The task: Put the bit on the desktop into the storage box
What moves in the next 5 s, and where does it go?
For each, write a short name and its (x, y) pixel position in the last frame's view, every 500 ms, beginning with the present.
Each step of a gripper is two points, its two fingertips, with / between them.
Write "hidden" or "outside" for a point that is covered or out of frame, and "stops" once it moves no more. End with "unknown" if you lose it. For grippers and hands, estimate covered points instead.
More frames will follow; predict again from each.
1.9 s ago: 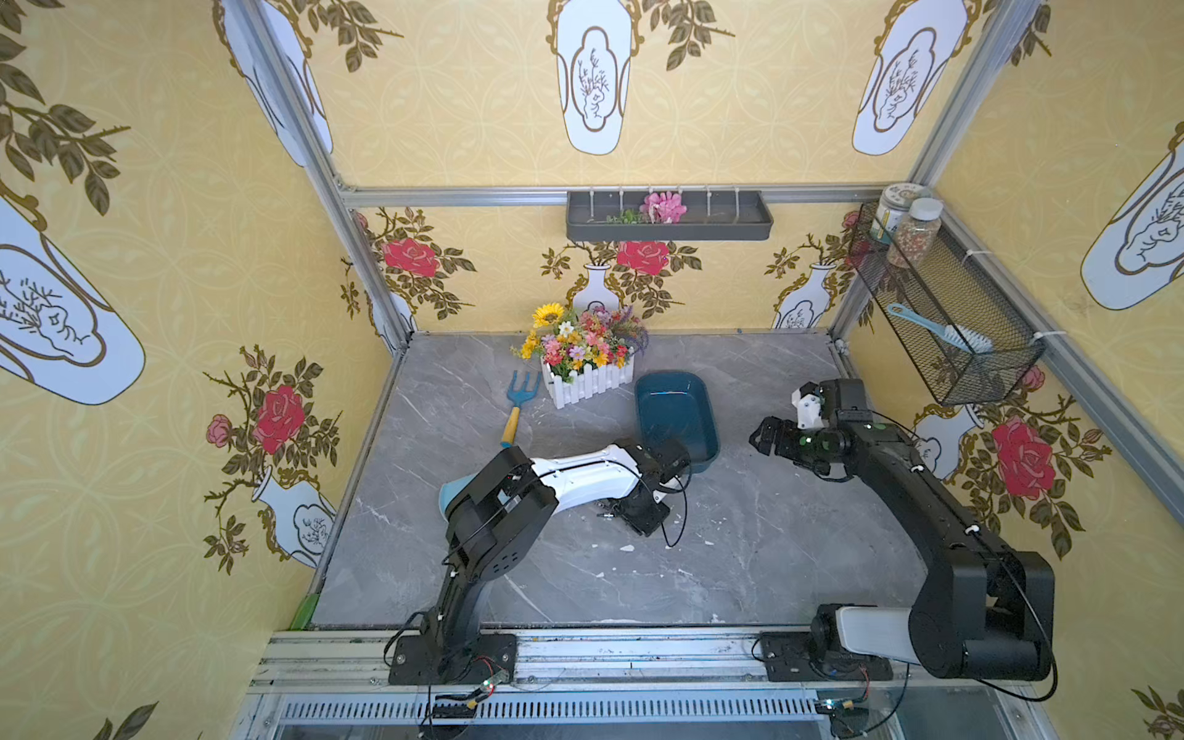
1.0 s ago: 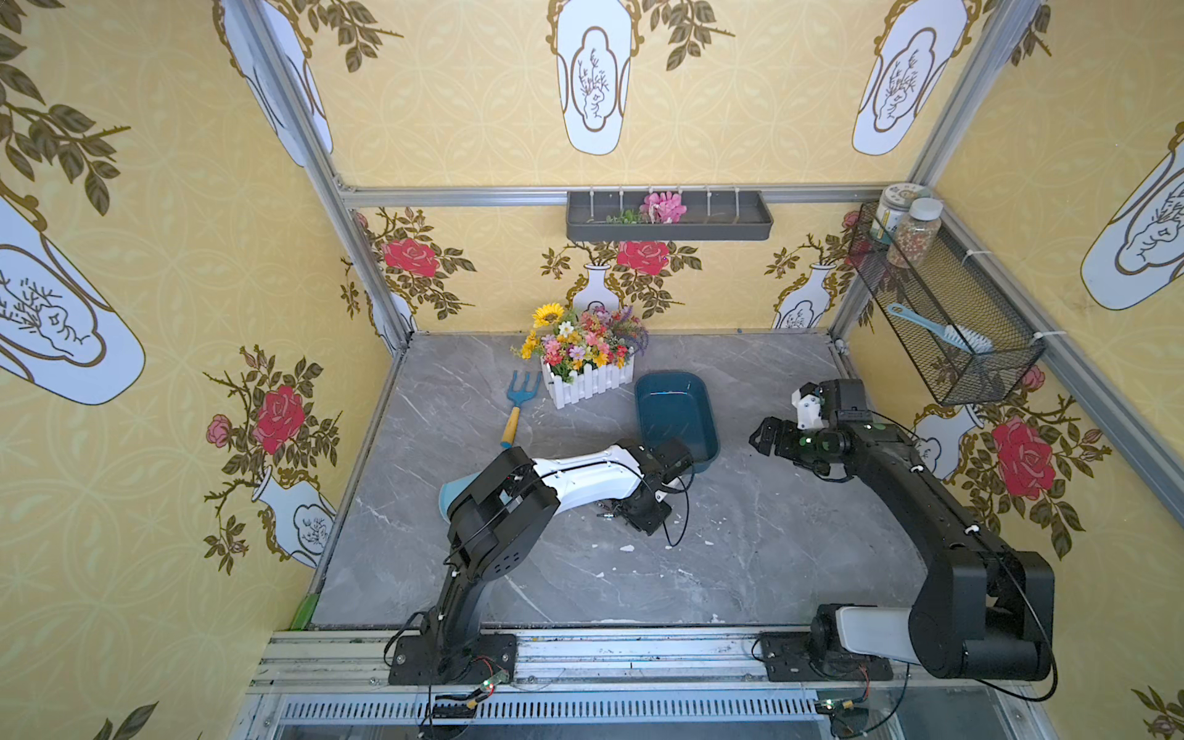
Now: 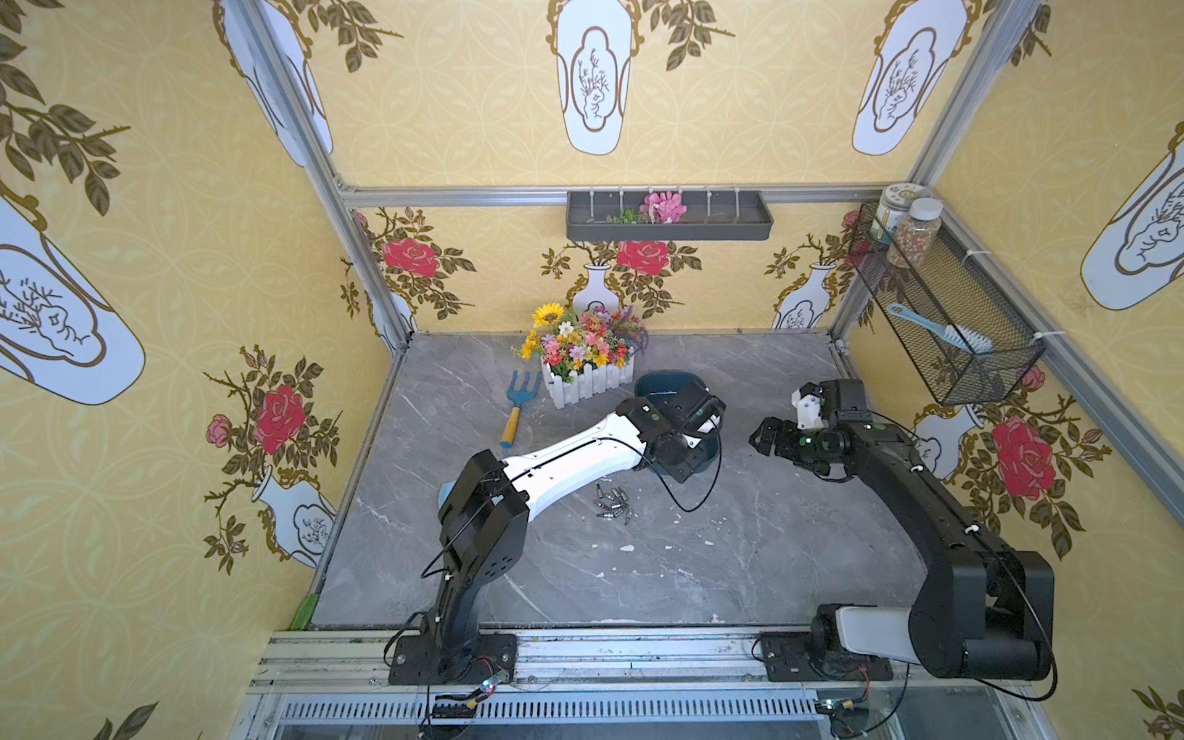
robot's left gripper: (681, 456)/(686, 461) (696, 423)/(700, 427) (689, 422)/(693, 427) (683, 440)/(687, 444) (681, 447)/(686, 451) (676, 440)/(692, 455) (667, 426)/(697, 453) (646, 437)/(678, 464) (623, 461)/(657, 484) (614, 490)/(641, 505) (622, 510)/(638, 519)

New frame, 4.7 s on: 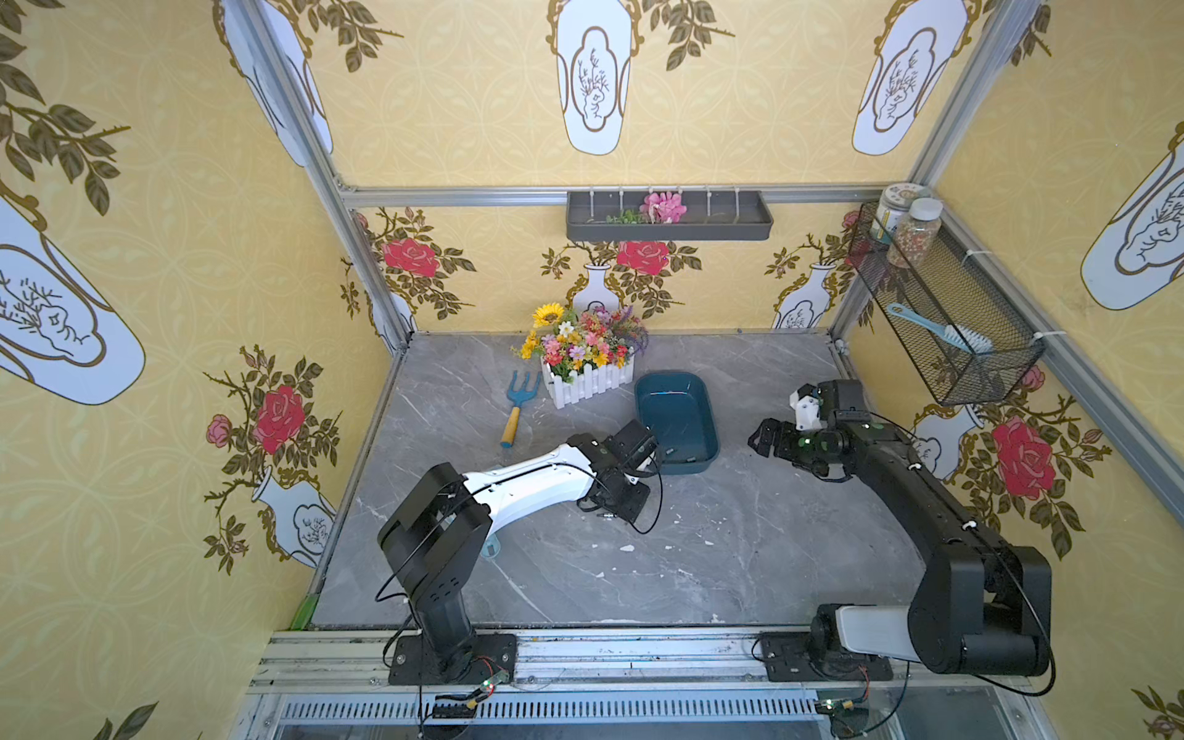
robot's left gripper: (619, 501)/(639, 512) (625, 510)/(638, 518) (624, 516)/(635, 522) (627, 516)/(636, 522) (630, 516)/(636, 519) (633, 516)/(638, 520) (648, 500)/(654, 503) (667, 459)/(673, 463) (680, 422)/(685, 426) stops

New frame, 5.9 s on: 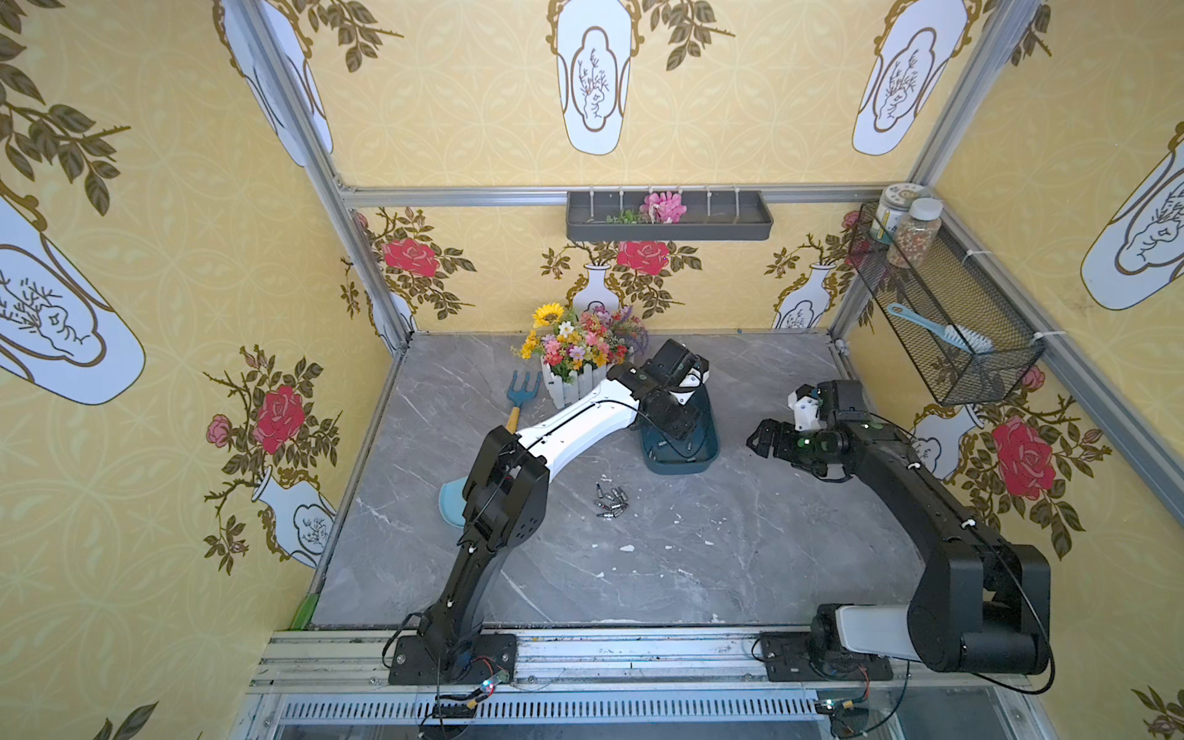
small silver bit: hidden (664, 431) hidden hidden hidden hidden hidden (675, 396) stops
robot's left gripper: (671, 412)/(694, 428) (640, 410)/(672, 430) (570, 422)/(607, 428) (517, 441)/(553, 427) (498, 449)/(530, 428) stops
robot's right gripper: (749, 442)/(788, 456) (749, 439)/(788, 453) (715, 440)/(755, 446) (646, 451)/(679, 445) (596, 471)/(623, 460) (589, 485)/(605, 477) (591, 489)/(604, 483) (594, 491)/(602, 487) (595, 491)/(599, 489) (592, 488)/(596, 486) (593, 467)/(597, 465)

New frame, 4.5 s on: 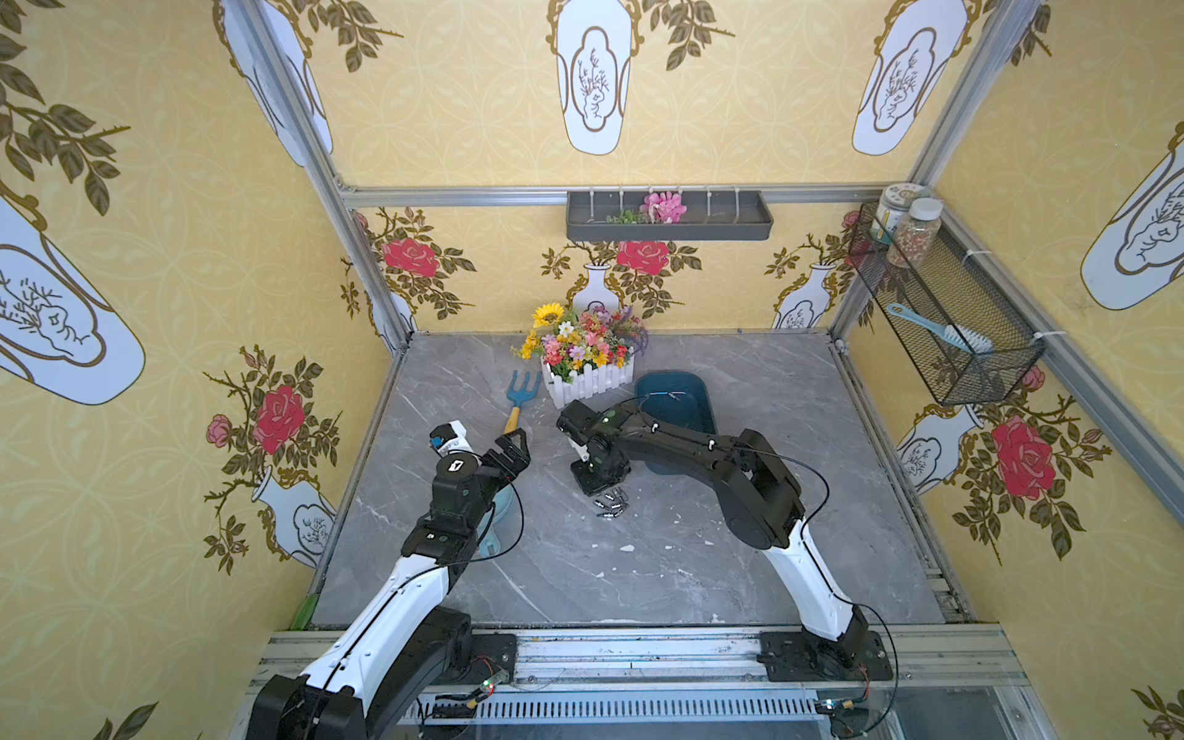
robot's left gripper: (491, 455)/(522, 431) (491, 456)/(522, 431) (492, 455)/(523, 431) (494, 455)/(525, 431) (494, 456)/(525, 432) (494, 456)/(525, 432) (505, 449)/(538, 430) (539, 452)/(572, 445) (589, 470)/(618, 476) (615, 499)/(631, 506) (619, 507)/(630, 513)
robot's right gripper: (592, 488)/(596, 486) (593, 467)/(597, 465) (631, 434)/(635, 433) (680, 431)/(685, 430) (683, 433)/(688, 432) (683, 436)/(695, 434) (690, 428)/(716, 425) (729, 425)/(771, 427) (759, 424)/(800, 440) (765, 432)/(803, 450) (766, 432)/(804, 450)

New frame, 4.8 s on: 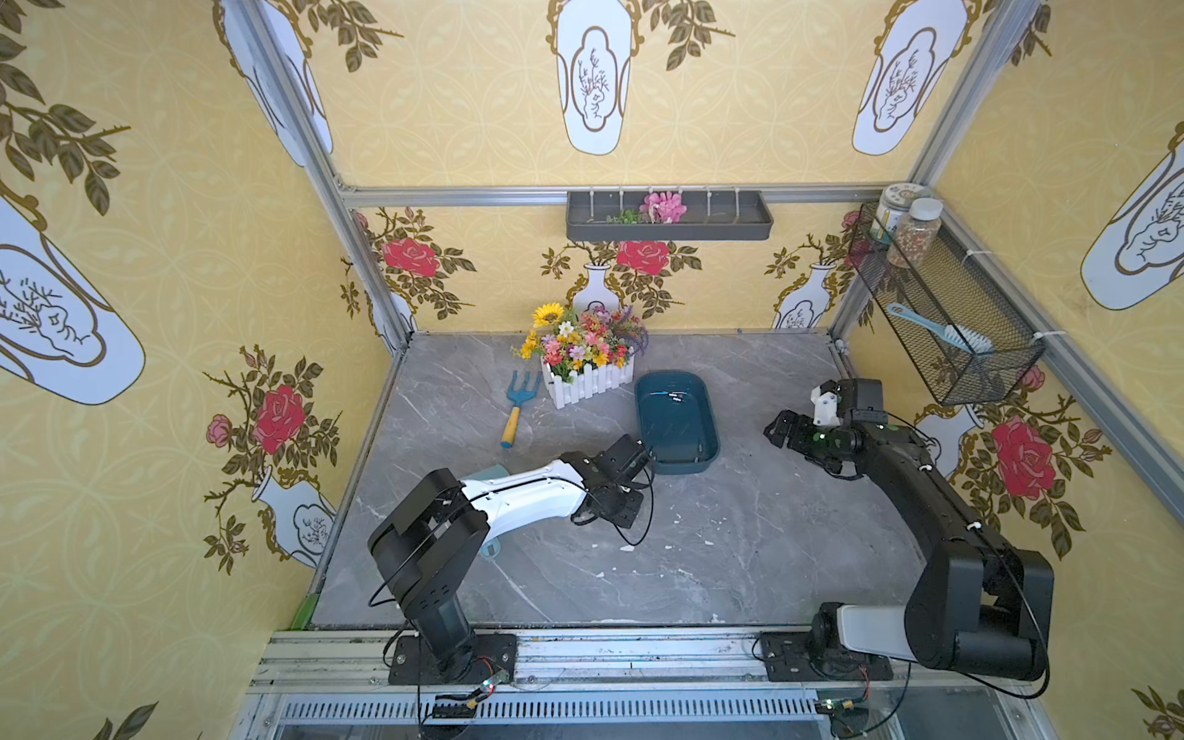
robot's left gripper: (617, 506)/(630, 513) (619, 507)/(629, 512) (618, 509)/(628, 514) (619, 512)/(627, 516) (623, 514)/(629, 517) (627, 513)/(633, 517) (648, 483)/(654, 487) (659, 421)/(665, 425) (670, 393)/(676, 396) stops

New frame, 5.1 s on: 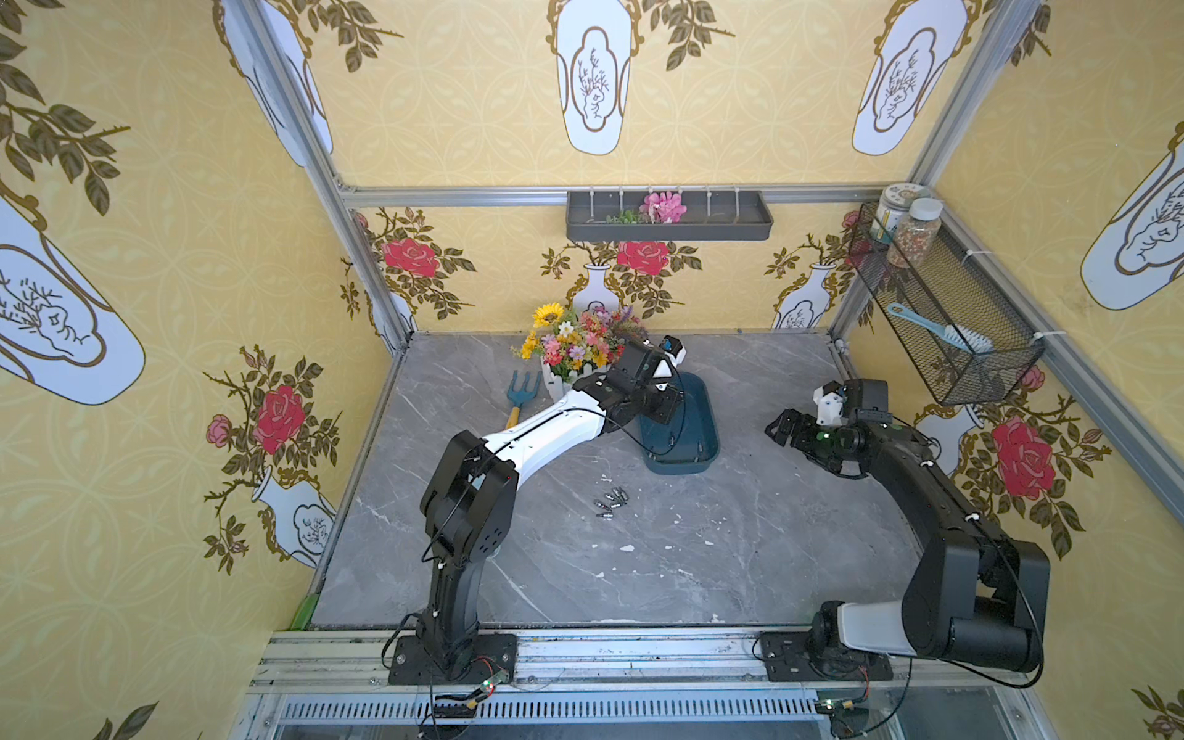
robot's left gripper: (669, 394)/(681, 400) (651, 396)/(672, 406) (615, 431)/(638, 442) (602, 479)/(622, 489) (599, 514)/(615, 525) (600, 511)/(616, 523) (602, 511)/(616, 522) (604, 512)/(615, 521) (608, 517)/(614, 521) (609, 519)/(615, 523) (631, 494)/(636, 498)

